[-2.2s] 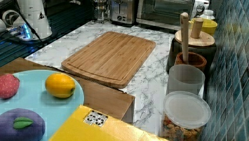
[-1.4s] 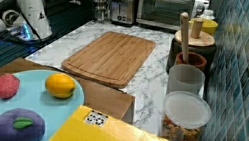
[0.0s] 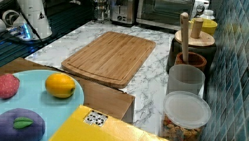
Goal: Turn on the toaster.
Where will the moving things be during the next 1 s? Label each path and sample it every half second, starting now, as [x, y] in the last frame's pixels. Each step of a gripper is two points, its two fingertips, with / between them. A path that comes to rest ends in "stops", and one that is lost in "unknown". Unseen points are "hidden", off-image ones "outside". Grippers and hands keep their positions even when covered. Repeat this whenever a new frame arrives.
black toaster lever: [118, 5] [118, 8] [118, 11]
robot gripper: [118, 3]/[120, 4] [118, 7]/[120, 7] [118, 10]/[121, 10]

